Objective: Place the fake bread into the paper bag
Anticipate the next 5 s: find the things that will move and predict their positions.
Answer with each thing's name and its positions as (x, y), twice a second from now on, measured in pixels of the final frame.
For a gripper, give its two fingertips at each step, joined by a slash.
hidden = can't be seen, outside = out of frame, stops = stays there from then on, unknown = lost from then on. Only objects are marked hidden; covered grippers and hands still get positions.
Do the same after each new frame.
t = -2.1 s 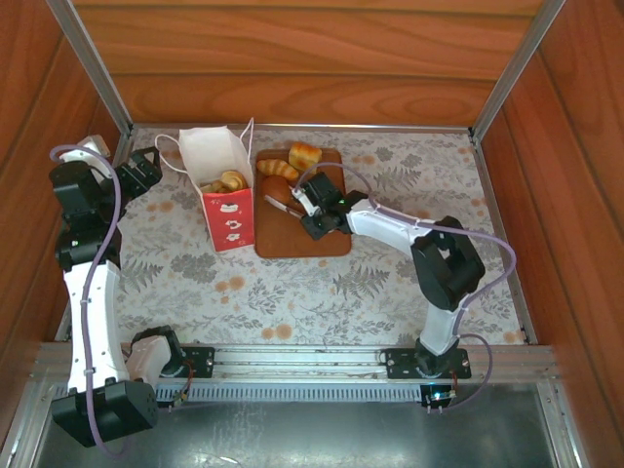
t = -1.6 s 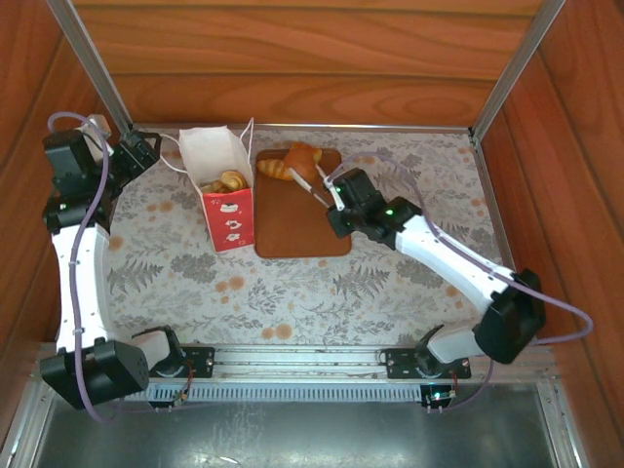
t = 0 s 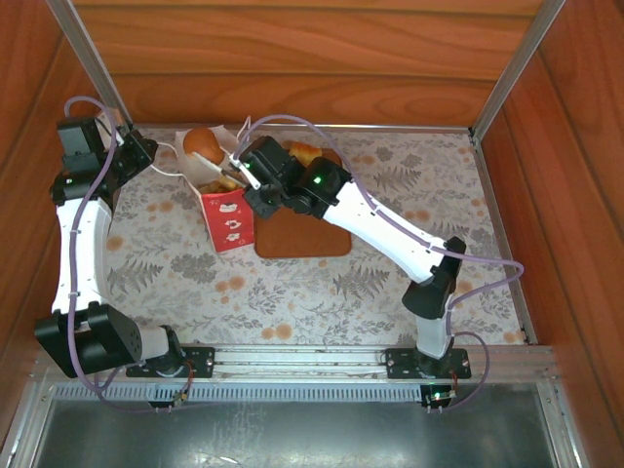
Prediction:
round brown bun: (203, 147) (210, 159) hidden hidden hidden hidden hidden hidden hidden hidden hidden
white-tipped metal tongs: (233, 174) (233, 179) (234, 169) (286, 142) (316, 147) (331, 174) (326, 180) (321, 187) (316, 191) (311, 192) (306, 192)
robot's left gripper: (154, 143)/(155, 143) (155, 143)/(155, 143) (152, 146)/(161, 140) (137, 152)/(161, 136) (114, 172)/(147, 153) (121, 178)/(152, 159) (121, 175)/(152, 156) stops
robot's right gripper: (254, 193)/(263, 185) (255, 201)/(268, 190) (254, 190)/(269, 180) (288, 165)/(305, 156) (356, 182)/(373, 179) (343, 198)/(356, 193) (333, 205)/(343, 197) (336, 205)/(344, 197) (331, 204)/(339, 195) (322, 204)/(329, 196) (321, 208)/(330, 199)

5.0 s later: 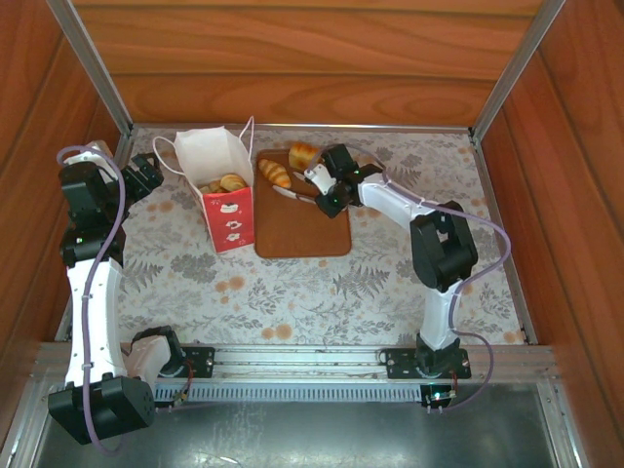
striped croissant: (274, 174) (274, 173) (276, 176) (293, 174) (310, 166) (318, 161) (325, 142) (311, 111) (265, 73) (244, 108) (223, 142)
white-tipped metal tongs: (306, 192) (298, 188) (298, 188) (313, 191) (327, 190) (332, 187) (339, 172) (328, 148) (290, 117) (268, 143) (247, 169)
robot's left gripper: (124, 174)/(155, 156) (124, 174)/(155, 156) (125, 174)/(156, 156) (124, 171)/(154, 152) (135, 174)/(162, 152) (156, 175)/(185, 157) (154, 171)/(184, 155) (154, 165)/(183, 150) (154, 161)/(175, 151) (153, 159)/(164, 154) (161, 157)/(162, 157)
robot's right gripper: (321, 208)/(330, 200) (312, 204)/(321, 195) (307, 199)/(314, 193) (330, 213)/(338, 209) (340, 215)/(348, 212) (342, 213)/(351, 210) (345, 198)/(354, 197) (351, 174)/(361, 174) (301, 153)/(311, 150) (250, 184)/(259, 179) (253, 203)/(262, 198)

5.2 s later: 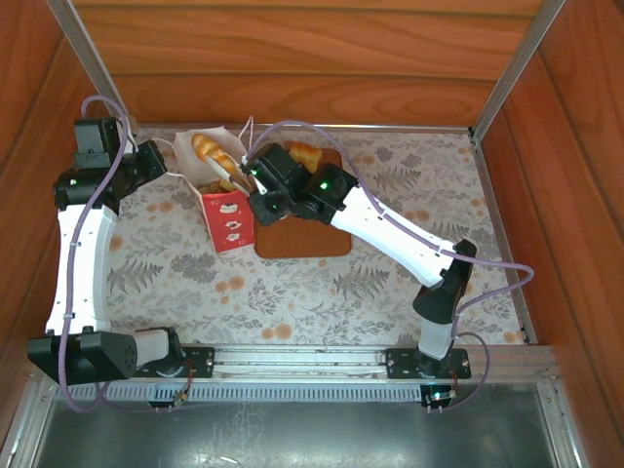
striped croissant: (215, 156) (215, 166) (215, 176) (215, 186) stops
white-tipped metal tongs: (239, 179) (268, 166) (297, 153) (327, 140) (333, 159) (339, 177) (334, 172) (331, 166) stops
robot's left gripper: (161, 157)/(162, 157) (161, 157)/(162, 157) (150, 160)/(173, 149) (130, 160)/(167, 145) (131, 166)/(167, 149) (136, 166)/(170, 148) stops
robot's right gripper: (257, 203)/(266, 197) (253, 200)/(268, 191) (255, 182)/(269, 174) (333, 172)/(348, 168) (356, 201)/(370, 199) (350, 202)/(362, 197) (352, 199)/(361, 192) (350, 187)/(359, 179) (356, 185)/(365, 176) (351, 182)/(360, 173) (346, 179)/(353, 171)

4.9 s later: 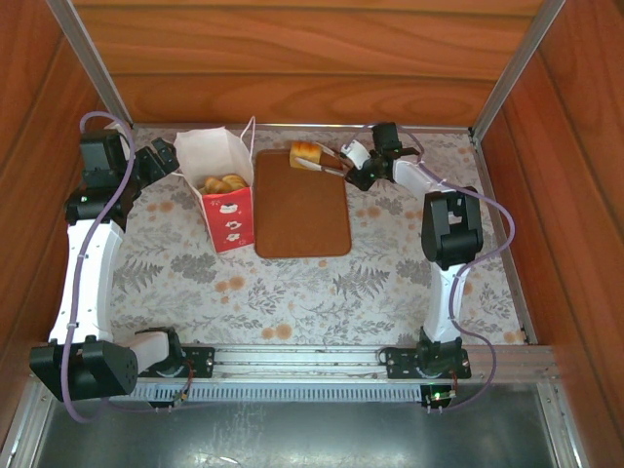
square toast bread: (305, 156) (308, 160) (314, 149) (328, 107) (302, 67) (240, 81) (214, 124) (215, 163) (218, 176) (224, 174) (223, 174)
white-tipped metal tongs: (327, 162) (334, 168) (339, 167) (350, 136) (331, 106) (275, 116) (247, 148) (245, 176) (238, 182) (254, 148) (305, 142)
robot's left gripper: (140, 165)/(173, 148) (140, 166)/(173, 148) (135, 166)/(168, 147) (147, 165)/(178, 146) (156, 169)/(185, 150) (160, 162)/(184, 147) (163, 161)/(171, 156) (164, 162)/(165, 162) (165, 162)/(165, 162) (157, 155)/(167, 149) (121, 140)/(149, 123)
robot's right gripper: (347, 179)/(354, 171) (354, 190)/(358, 185) (353, 189)/(359, 185) (358, 180)/(366, 178) (347, 134)/(356, 131) (283, 148)/(291, 143) (269, 180)/(276, 175) (268, 201)/(274, 196) (258, 209)/(271, 199) (262, 182)/(276, 172) (331, 164)/(347, 157)

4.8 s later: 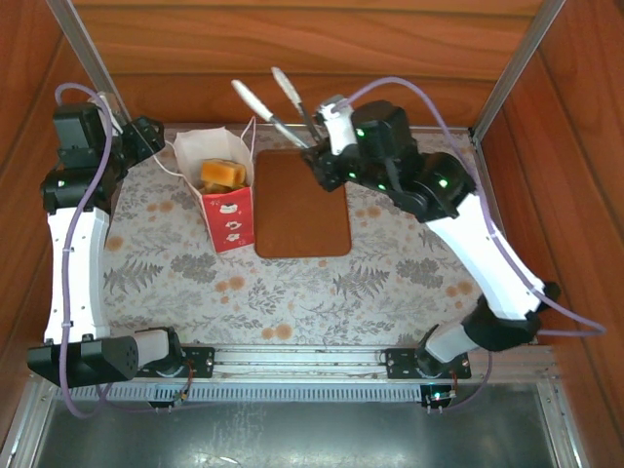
white-tipped metal tongs: (284, 116) (335, 181) (327, 202) (319, 223) (319, 230) stops
robot's left gripper: (136, 138)/(160, 125) (92, 170)/(122, 147) (102, 222)/(127, 195) (110, 225)/(132, 198) (110, 223)/(133, 197) (125, 219)/(154, 198) (137, 221)/(170, 207) (143, 219)/(178, 209) (154, 218)/(187, 211) (156, 208)/(190, 204) (155, 207)/(190, 203)
robot's right gripper: (303, 153)/(319, 145) (344, 206)/(359, 201) (331, 232)/(344, 227) (327, 248)/(344, 242) (327, 258)/(347, 252) (348, 213)/(378, 210) (401, 213)/(434, 220) (395, 206)/(427, 207) stops

